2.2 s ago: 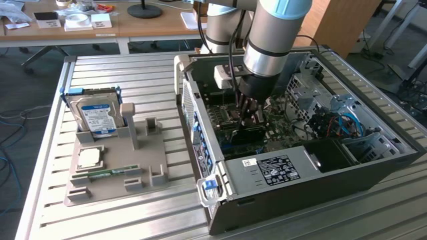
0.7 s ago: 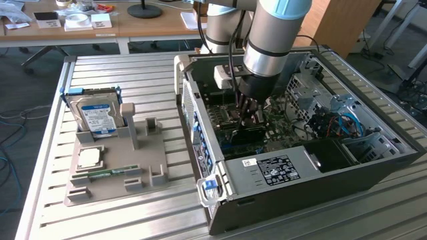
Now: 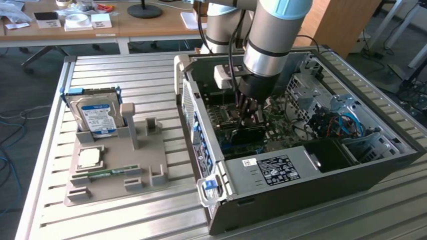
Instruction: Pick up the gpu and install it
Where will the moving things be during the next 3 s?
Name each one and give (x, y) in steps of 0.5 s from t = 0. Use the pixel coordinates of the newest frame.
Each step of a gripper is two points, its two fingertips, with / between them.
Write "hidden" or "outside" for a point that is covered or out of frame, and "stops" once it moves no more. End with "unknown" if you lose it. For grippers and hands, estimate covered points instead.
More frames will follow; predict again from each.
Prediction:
gripper: (241, 127)/(241, 127) (242, 124)/(242, 125) (243, 121)/(243, 121) (244, 117)/(244, 117) (245, 114)/(245, 114) (246, 111)/(246, 111) (247, 109)/(247, 110)

